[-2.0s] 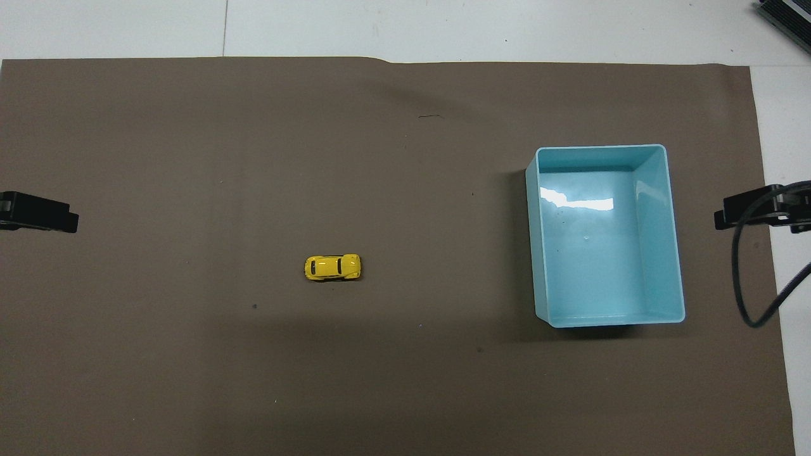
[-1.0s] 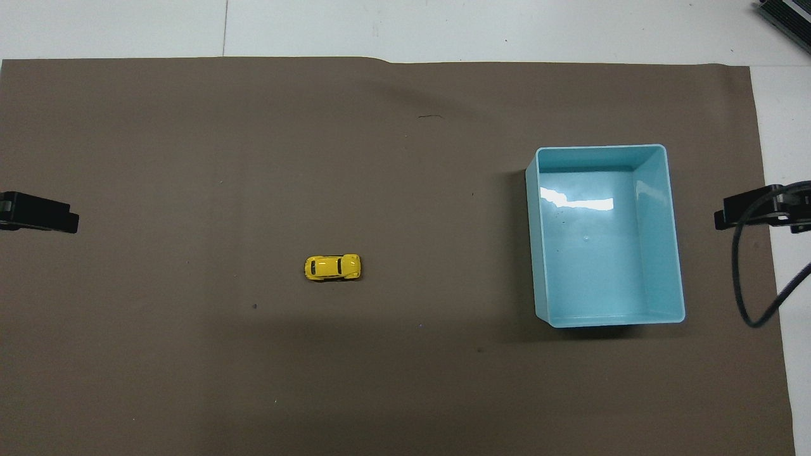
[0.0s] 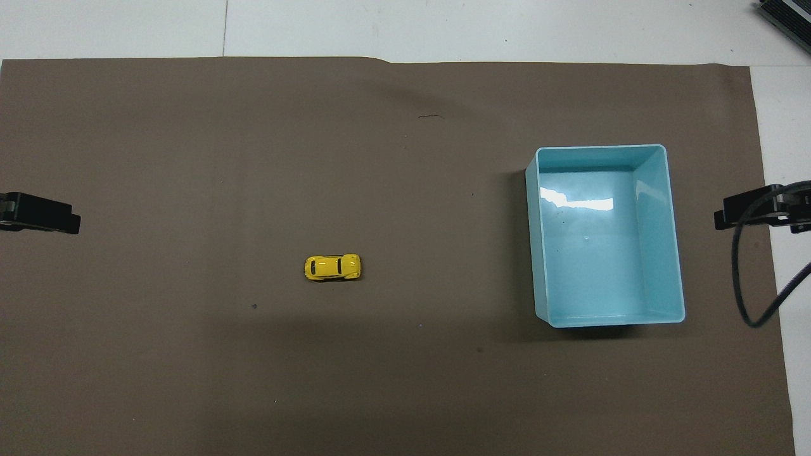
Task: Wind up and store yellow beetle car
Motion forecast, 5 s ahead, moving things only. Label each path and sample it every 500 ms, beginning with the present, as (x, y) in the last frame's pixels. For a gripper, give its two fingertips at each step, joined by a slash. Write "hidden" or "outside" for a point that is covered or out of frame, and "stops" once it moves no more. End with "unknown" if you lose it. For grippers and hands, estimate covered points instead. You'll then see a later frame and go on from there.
robot's left gripper: (70, 223)/outside (80, 222)/(4, 227) (89, 215)/(15, 224) (105, 203)/(40, 235) (130, 197)/(85, 250) (160, 196)/(141, 258) (246, 208)/(253, 264) (311, 229)/(323, 276) (320, 233)/(333, 279) (326, 243)/(340, 287) (319, 234)/(334, 276)

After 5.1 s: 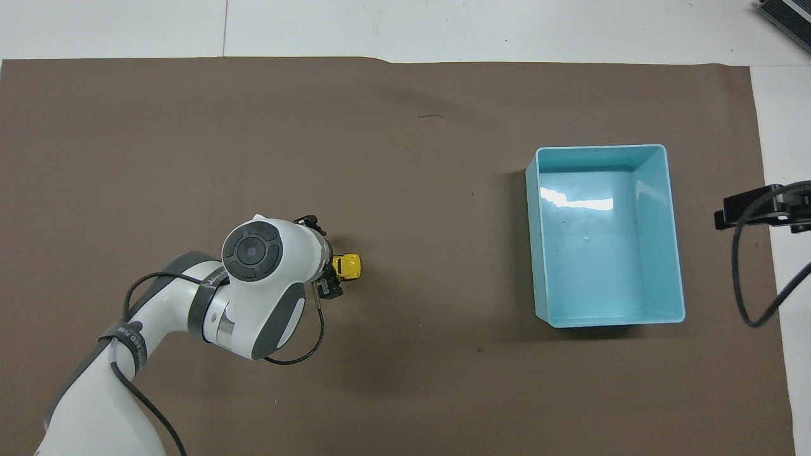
yellow beetle toy car: (333, 267) (332, 264) (319, 259) (282, 257) (258, 255) (316, 248) (421, 234) (492, 224) (501, 224) stops
robot's left gripper: (321, 235)/(336, 276) (328, 242)/(339, 270) (327, 245)/(333, 267) (276, 243)/(281, 264) (250, 241)/(256, 263) (241, 229)/(252, 270) (238, 216)/(250, 259) (236, 203)/(249, 247) (226, 179)/(240, 225) (207, 159)/(212, 212) (178, 139)/(172, 197)

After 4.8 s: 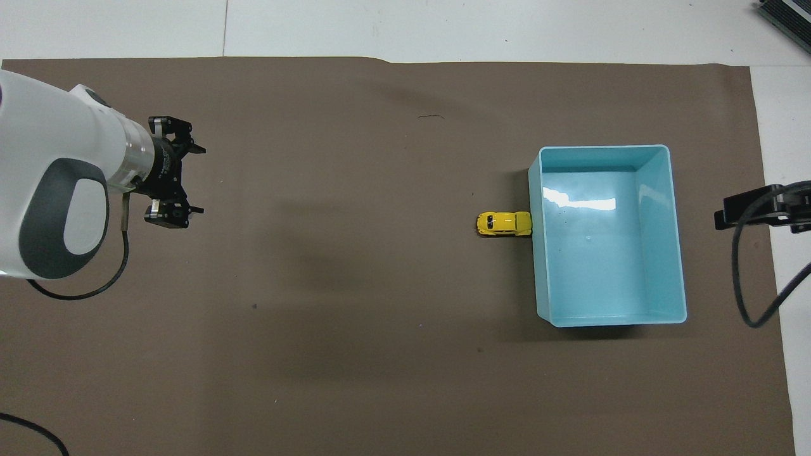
robot's left gripper: (197, 151)/(195, 206) (155, 126)/(143, 185) (134, 124)/(100, 176) (117, 147)/(60, 171) (80, 186)/(8, 189) (80, 207)/(5, 200) (90, 212)/(16, 205) (99, 219)/(26, 211) (99, 228)/(27, 220) (86, 227)/(12, 221) (86, 227)/(12, 221)
robot's right gripper: (793, 223)/(722, 220) (793, 223)/(722, 220) (790, 236)/(718, 223) (721, 258)/(661, 213) (642, 255)/(610, 196) (563, 247)/(553, 191) (529, 238)/(524, 188) (511, 244)/(506, 200) (504, 237)/(500, 209) (492, 233)/(489, 212) (493, 223)/(489, 200)

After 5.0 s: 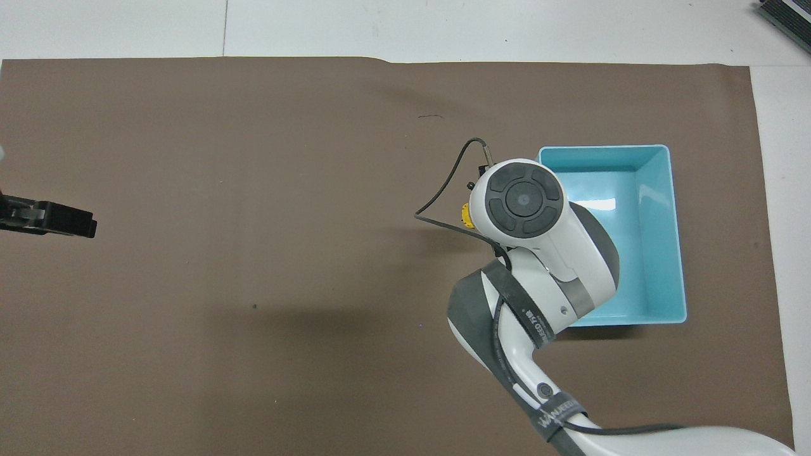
yellow beetle toy car: (494, 217) (501, 222) (505, 223) (532, 221) (588, 221) (610, 230) (607, 241) (608, 253) (599, 253) stops
robot's right gripper: (494, 224)/(489, 200) (504, 234)/(491, 211) (506, 234)/(487, 215) (529, 228)/(504, 215) (606, 225)/(578, 218) (628, 233)/(601, 230) (615, 247)/(590, 247) (623, 255)/(601, 256) (605, 254)/(583, 255) (632, 248)/(586, 250) (687, 226)/(633, 226)

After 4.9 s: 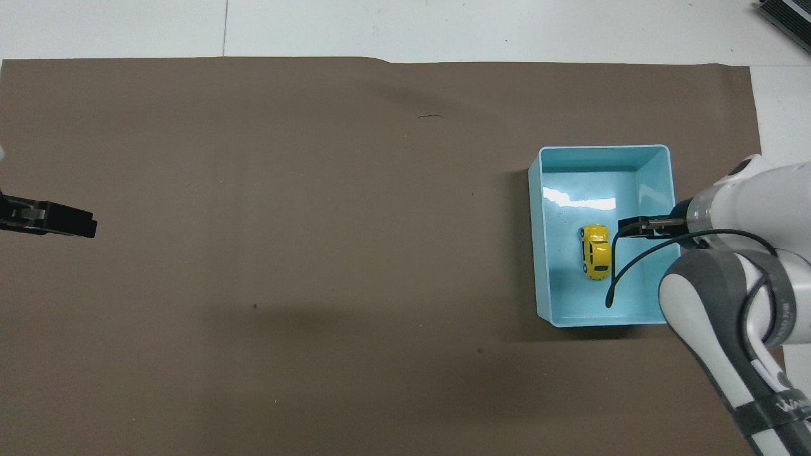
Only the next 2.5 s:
robot's right gripper: (677, 231)/(624, 231) (732, 220)/(671, 214) (796, 236)/(723, 224) (800, 224)/(726, 215) (800, 230)/(726, 222) (801, 229)/(727, 222)

